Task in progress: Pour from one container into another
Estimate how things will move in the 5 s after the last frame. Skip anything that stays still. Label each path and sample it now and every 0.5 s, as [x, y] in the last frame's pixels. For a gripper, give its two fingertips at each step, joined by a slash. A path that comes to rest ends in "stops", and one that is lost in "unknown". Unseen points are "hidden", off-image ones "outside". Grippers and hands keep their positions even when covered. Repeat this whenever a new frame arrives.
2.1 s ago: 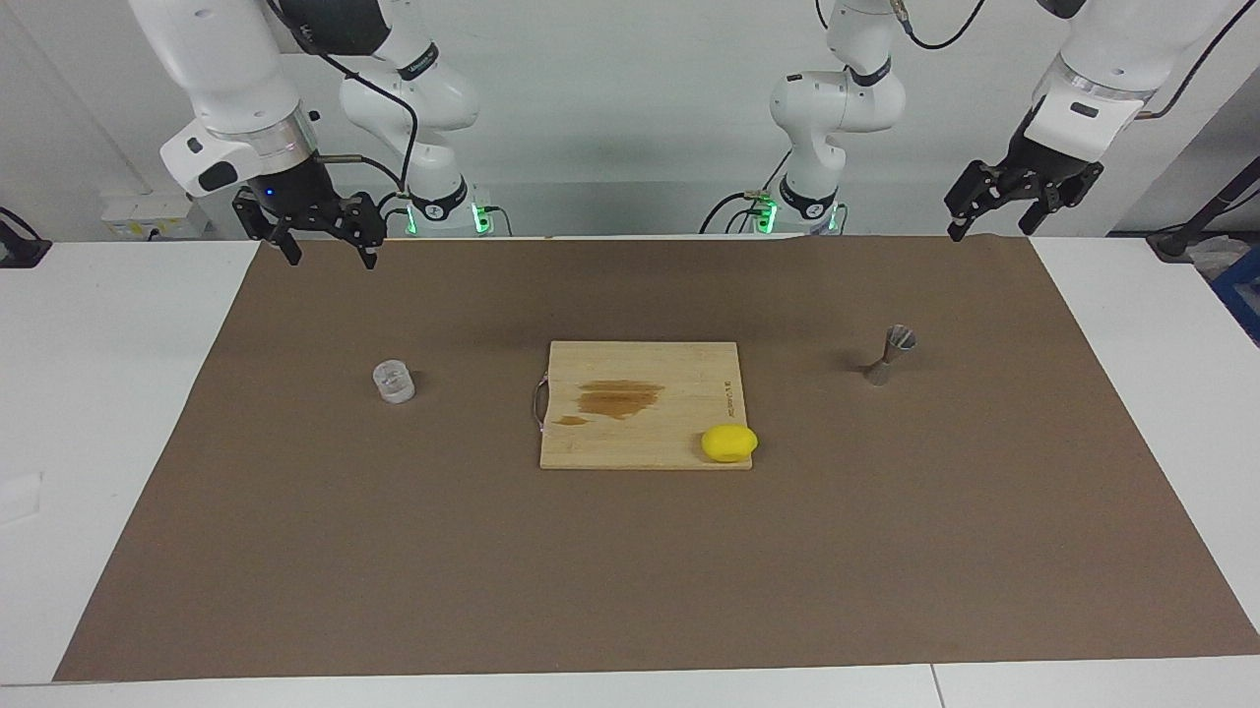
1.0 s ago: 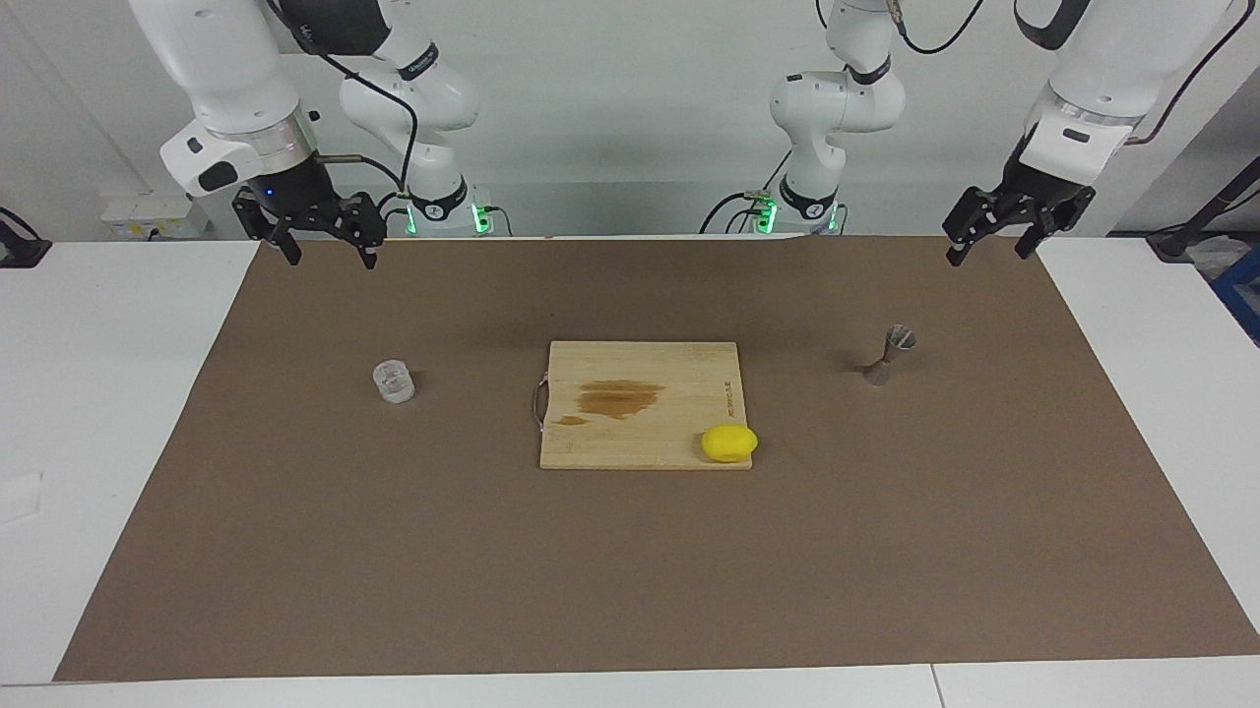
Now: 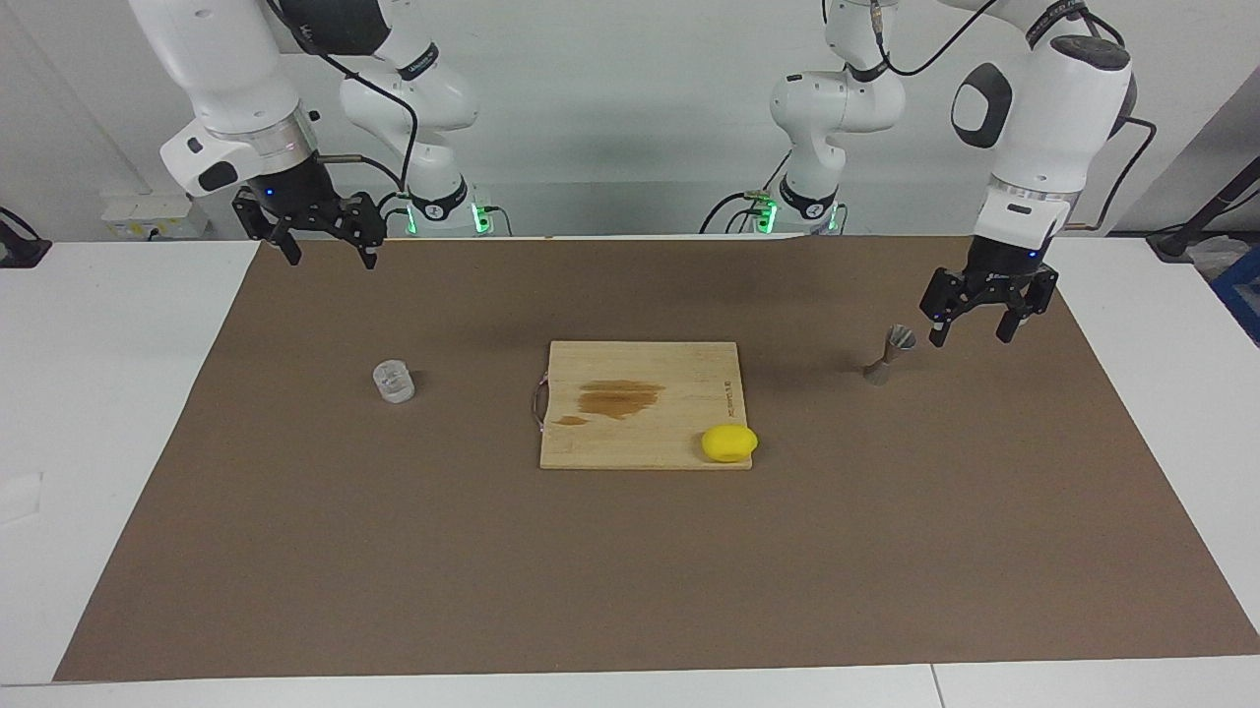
robot's left gripper: [935, 354]/[997, 351] [879, 348]/[941, 368] [907, 331]/[969, 368] [933, 312]/[978, 353] [951, 308]/[989, 355] [946, 288]/[964, 344] [929, 273]/[942, 330] [920, 275]/[929, 330] [923, 279]/[932, 330] [924, 287]/[935, 336] [925, 301]/[938, 350]

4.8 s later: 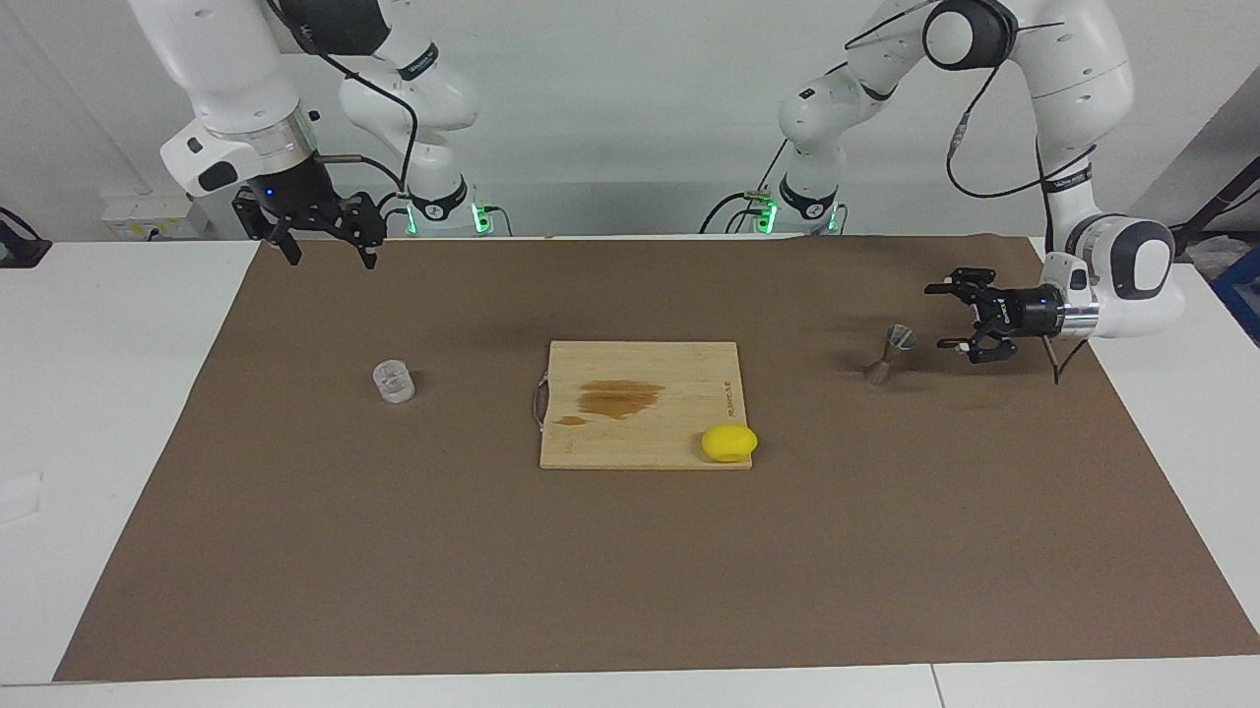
metal jigger: [890, 354] [890, 354] [890, 354] [890, 354] [890, 354] [890, 354] [887, 356] [870, 357] [810, 345] [758, 334] [662, 347]
robot's left gripper: [930, 295]/[943, 345] [921, 302]/[933, 350] [908, 304]/[916, 352] [908, 311]/[918, 358] [896, 314]/[908, 361] [894, 320]/[906, 359] [894, 328]/[902, 353] [869, 324]/[874, 350] [805, 305]/[806, 331] [730, 305]/[732, 332] [658, 319]/[662, 347]

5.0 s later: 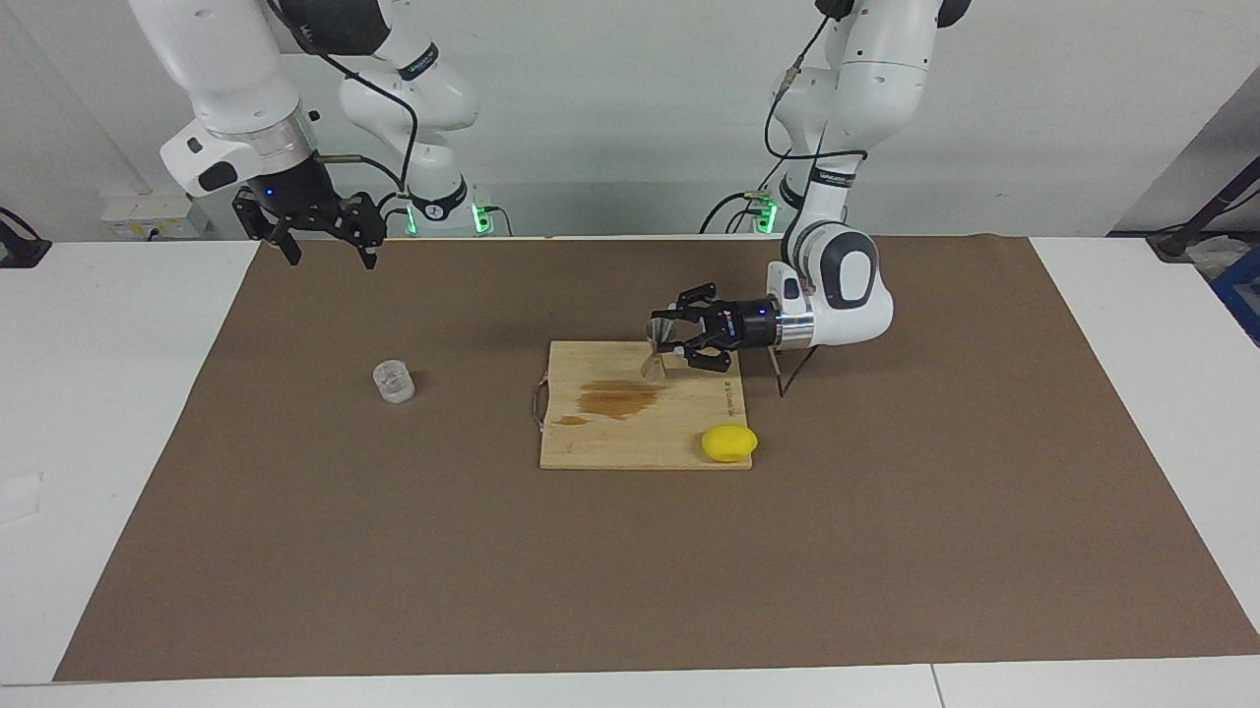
metal jigger: [656, 348] [637, 361] [617, 374] [601, 385] stops
robot's left gripper: [655, 321]/[660, 349] [609, 341]/[618, 368] [589, 359]/[598, 386] [591, 351]/[607, 394] [629, 349]/[645, 396] [724, 339]/[736, 382] [859, 310]/[867, 353] [944, 287]/[954, 334] [986, 266]/[1002, 316] [971, 272]/[1012, 322] [944, 279]/[1009, 311]
robot's right gripper: [299, 259]/[369, 263] [299, 259]/[369, 263] [299, 259]/[369, 263] [299, 259]/[369, 263] [291, 259]/[360, 264] [308, 259]/[363, 280] [337, 289]/[357, 329] [352, 327]/[352, 375] [358, 359]/[354, 406] [372, 368]/[368, 412] [393, 367]/[389, 408]

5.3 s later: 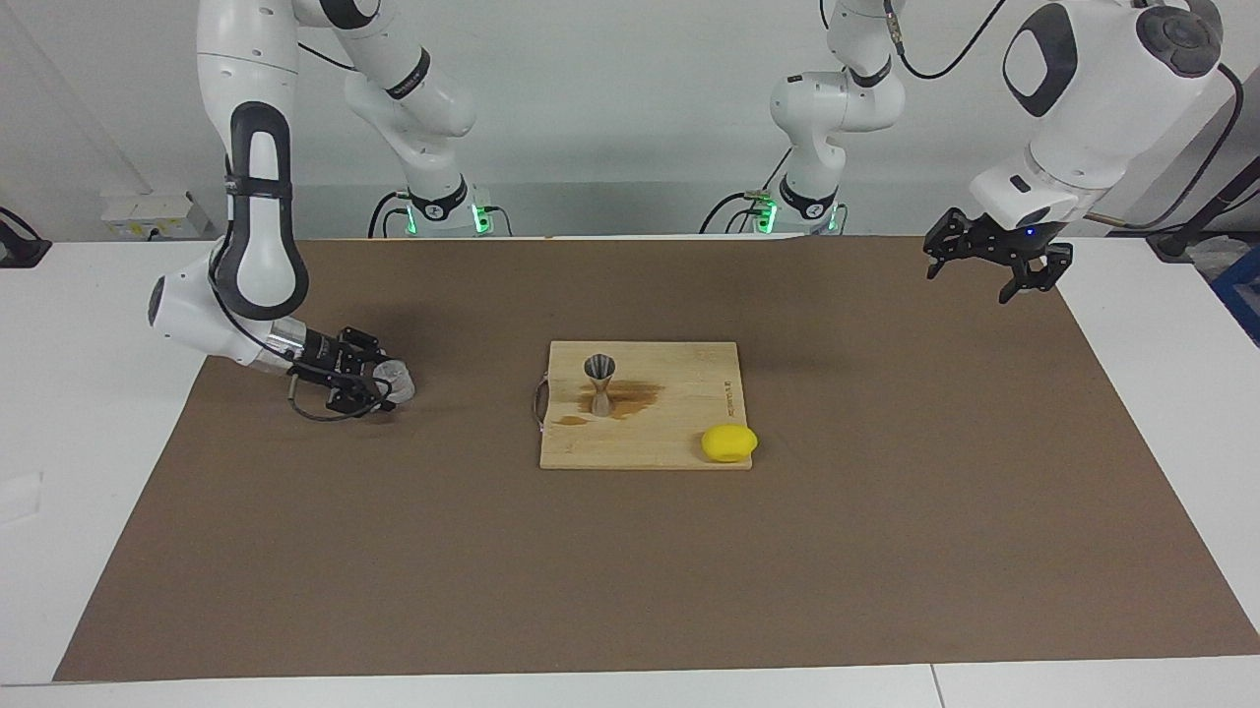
small clear glass: [394, 382] [394, 382] [423, 374] [484, 372] [552, 370] [563, 364] stops
robot's left gripper: [936, 274]/[1003, 296] [934, 277]/[1000, 285] [939, 266]/[1006, 272] [957, 265]/[1024, 269] stops
robot's right gripper: [396, 368]/[393, 407] [401, 378]/[399, 401] [426, 368]/[424, 393] [496, 368]/[492, 395] [547, 370]/[544, 398] [553, 364]/[556, 390] [553, 361]/[559, 386] [560, 359]/[569, 383] stops

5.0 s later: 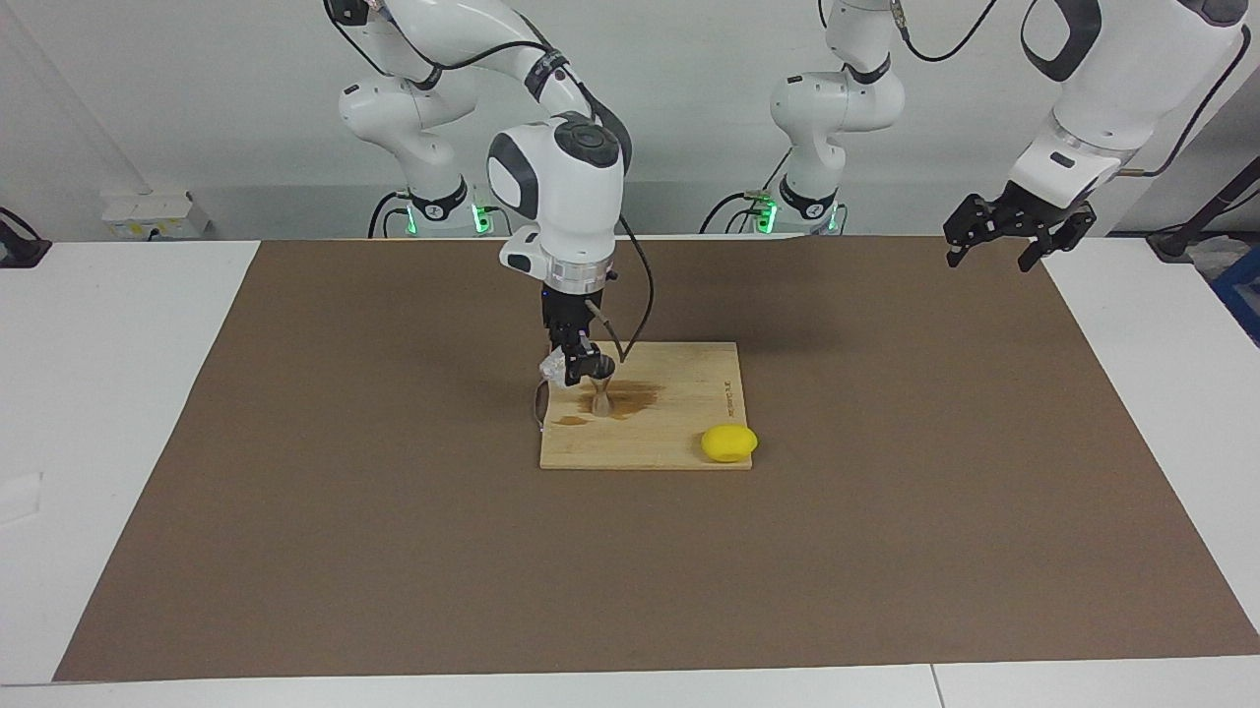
small clear glass: [561, 366] [564, 365] [570, 362] [551, 369] [472, 383] [410, 391] [398, 395] stops
robot's right gripper: [557, 360]/[570, 383] [564, 357]/[573, 381] [567, 357]/[574, 382] [550, 367]/[549, 395] [471, 382]/[465, 410] [424, 382]/[419, 407] [403, 389]/[397, 418] [371, 376]/[357, 419] [351, 348]/[356, 386] [370, 328]/[415, 350] [308, 287]/[374, 299]

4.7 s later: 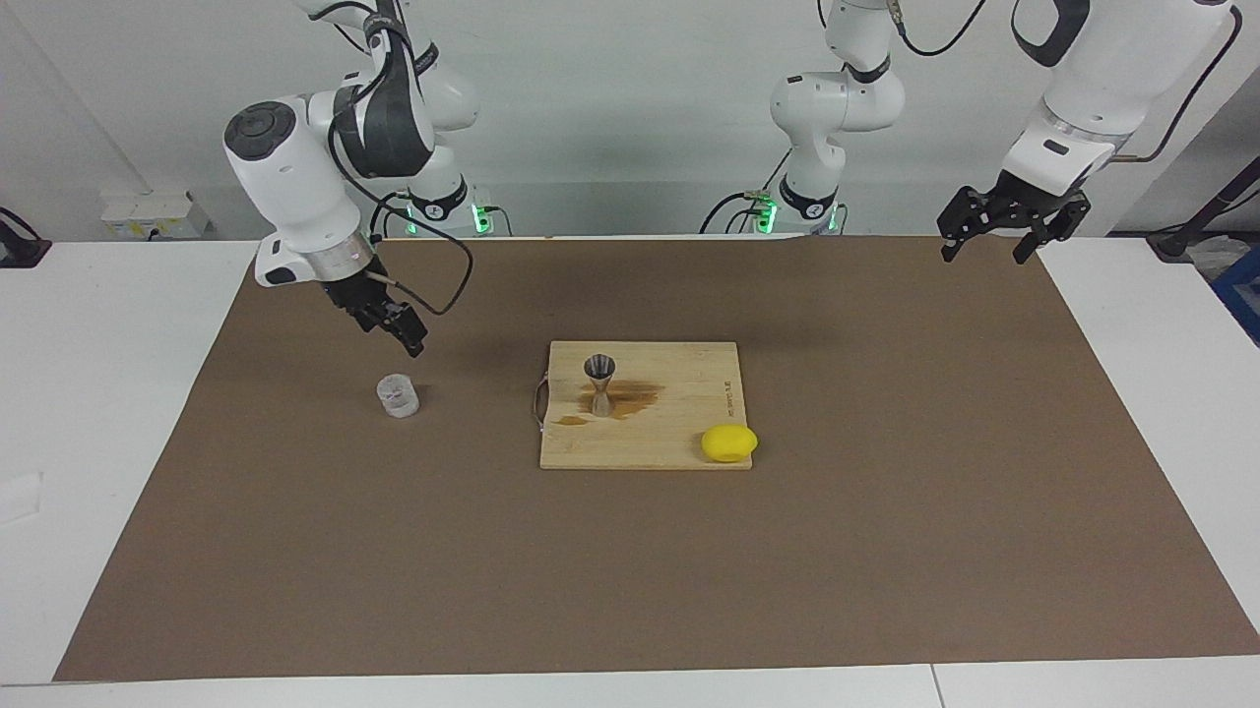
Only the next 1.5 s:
robot's right gripper: [351, 319]/[405, 335] [303, 273]/[370, 284] [294, 259]/[367, 263] [292, 260]/[364, 263]

